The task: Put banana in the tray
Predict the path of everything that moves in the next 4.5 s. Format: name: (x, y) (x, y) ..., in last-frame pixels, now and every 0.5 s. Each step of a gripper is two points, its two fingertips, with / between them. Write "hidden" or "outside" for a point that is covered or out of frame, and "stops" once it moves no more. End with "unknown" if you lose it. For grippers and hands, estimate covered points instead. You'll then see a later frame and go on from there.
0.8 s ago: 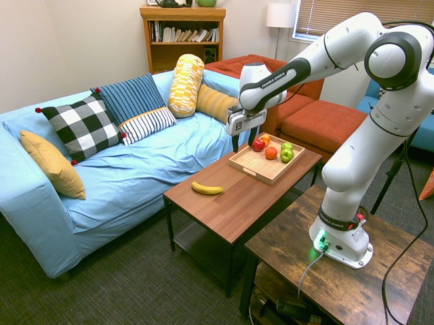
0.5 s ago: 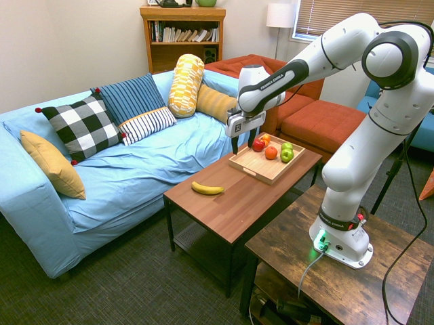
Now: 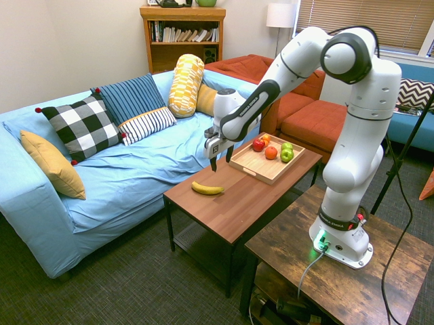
yellow banana: (207, 190) (207, 190) (207, 190) (207, 190) (210, 190) (216, 172) (236, 164) (258, 158) (259, 160) (259, 164)
robot gripper: (214, 171)/(228, 162) (207, 181)/(221, 172) (199, 190)/(213, 182) (198, 194)/(209, 186) (201, 193)/(207, 187) (206, 173)/(211, 168) (226, 165)/(232, 161) (248, 158)/(255, 154) (249, 160)/(257, 157) (248, 163)/(258, 160)

